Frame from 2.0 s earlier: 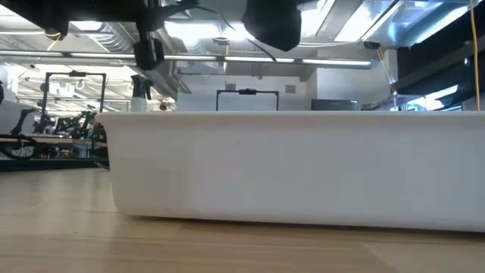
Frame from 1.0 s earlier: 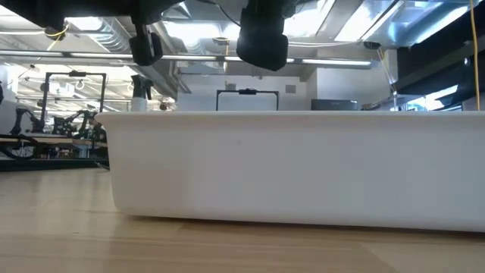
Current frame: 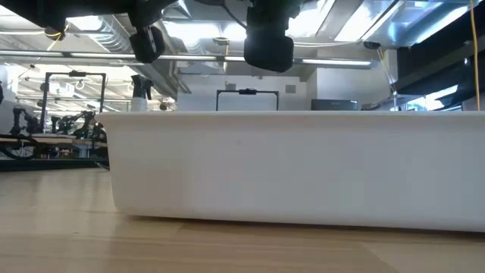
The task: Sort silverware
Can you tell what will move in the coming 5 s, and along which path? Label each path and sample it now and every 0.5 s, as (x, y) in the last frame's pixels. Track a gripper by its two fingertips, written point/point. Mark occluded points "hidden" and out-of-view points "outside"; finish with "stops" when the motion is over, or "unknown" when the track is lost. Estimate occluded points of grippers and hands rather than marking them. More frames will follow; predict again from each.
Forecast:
silver fork: (236, 16) (241, 14) (254, 23) (260, 33) (250, 31) (238, 31) (230, 28) stops
robot's left gripper: outside outside (194, 9)/outside (206, 60)/(201, 57) (208, 100)/(204, 101) (221, 69)/(219, 68) (221, 57)/(223, 53) (237, 66)/(244, 61) (232, 66)/(241, 64) (232, 60)/(241, 58) (236, 56)/(240, 55)
robot's right gripper: (250, 34)/(250, 34) (251, 32)/(251, 32) (268, 33)/(268, 33) (256, 30)/(256, 30) (253, 36)/(253, 36) (230, 21)/(230, 21) (229, 23)/(229, 23) (230, 23)/(230, 23) (232, 24)/(232, 24) stops

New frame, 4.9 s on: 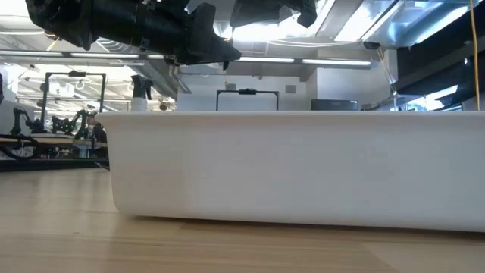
silver fork: (232, 28) (232, 28) (232, 28) (232, 31) (235, 35) (252, 47) (290, 81) (314, 114) hidden hidden hidden
robot's left gripper: (235, 56)/(240, 55) (236, 56)/(239, 55) (236, 56)/(239, 56) (236, 60)/(239, 59) (234, 62)/(237, 61) (238, 94)/(240, 94) (252, 127)/(252, 128) (256, 161)/(256, 162) (251, 172)/(250, 173) (251, 169)/(250, 170) (249, 168)/(248, 169)
robot's right gripper: (234, 24)/(234, 24) (234, 24)/(234, 24) (233, 25)/(234, 25) (231, 27)/(239, 30) (266, 55)/(275, 57) (340, 58)/(349, 58) (363, 72)/(371, 71) stops

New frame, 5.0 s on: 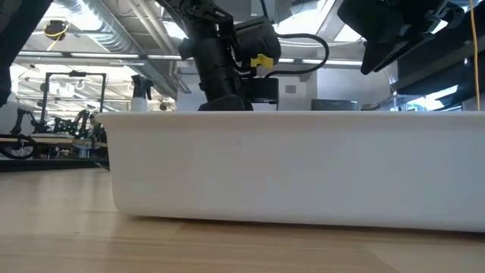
robot's left gripper: (249, 168)/(248, 169) (253, 165)/(252, 166) (269, 104)/(271, 104) (213, 129)/(215, 130) (205, 147)/(206, 147) (217, 165)/(219, 165) (212, 167)/(212, 169) (207, 175)/(207, 176) (207, 176)/(207, 177) (211, 164)/(211, 164) (220, 132)/(220, 132)
robot's right gripper: (365, 74)/(373, 72) (365, 76)/(373, 74) (372, 76)/(380, 75) (364, 69)/(372, 68) (360, 68)/(368, 67) (357, 66)/(365, 65) (357, 66)/(365, 66) (356, 66)/(364, 65) (356, 66)/(363, 65) (353, 63)/(361, 63) (342, 57)/(350, 58)

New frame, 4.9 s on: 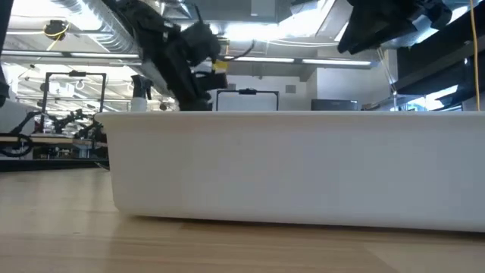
iridescent spoon: hidden (224, 96) (222, 63) (220, 70) (218, 85) (213, 89) (209, 88) (211, 84) (218, 77) (221, 76) (223, 76)
robot's left gripper: (218, 138)/(218, 138) (230, 96)/(230, 96) (227, 58)/(227, 58) (223, 70)/(223, 70) (220, 90)/(220, 90) (220, 88)/(220, 88) (217, 85)/(217, 85) (218, 82)/(218, 82) (224, 72)/(224, 72) stops
robot's right gripper: (341, 53)/(350, 54) (342, 62)/(349, 63) (293, 23)/(301, 31) outside (233, 24)/(235, 25) (239, 60)/(246, 70) (247, 36)/(255, 58) (247, 51)/(255, 75) (239, 48)/(247, 72) (242, 57)/(244, 64) (241, 54)/(241, 54)

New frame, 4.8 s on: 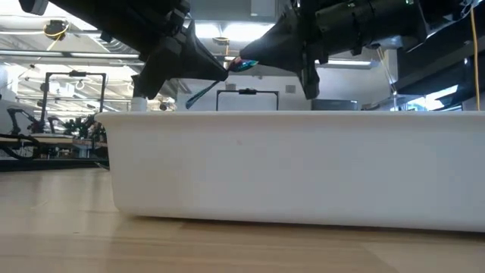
iridescent spoon: (224, 77) (222, 73) (230, 69) (251, 65) (275, 52) (263, 72) (232, 55) (232, 45) (240, 52) stops
robot's left gripper: (226, 75)/(226, 75) (226, 74)/(227, 78) (224, 94)/(223, 100) (226, 102)/(225, 103) (230, 104)/(225, 101) (247, 94)/(240, 84) (263, 40)/(252, 20) (253, 71)/(243, 54) (250, 74)/(239, 60) (245, 68)/(241, 62) (244, 66)/(241, 62)
robot's right gripper: (242, 56)/(242, 56) (241, 52)/(241, 52) (237, 54)/(237, 55) (253, 28)/(253, 28) (297, 23)/(297, 23) (296, 52)/(296, 52) (257, 20)/(257, 20) (259, 8)/(259, 8) (268, 17)/(268, 17) (274, 21)/(274, 21) (275, 22)/(275, 22)

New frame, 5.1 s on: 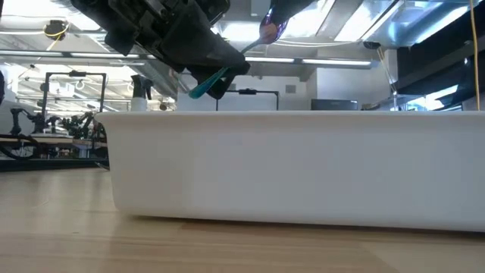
iridescent spoon: (242, 52) (242, 53) (242, 53) (246, 68) (251, 83) (259, 102) (271, 118) hidden hidden hidden hidden
robot's left gripper: (244, 66)/(241, 62) (243, 66)/(243, 65) (244, 66)/(244, 66) (244, 78)/(244, 78) (247, 101)/(247, 101) (249, 110)/(249, 110) (269, 137)/(269, 137) (271, 176)/(271, 176) (272, 176)/(272, 176) (273, 174)/(273, 174) (276, 172)/(276, 172)
robot's right gripper: (275, 22)/(275, 22) (275, 24)/(275, 24) (274, 24)/(269, 25) outside/(261, 3) outside outside outside outside outside stops

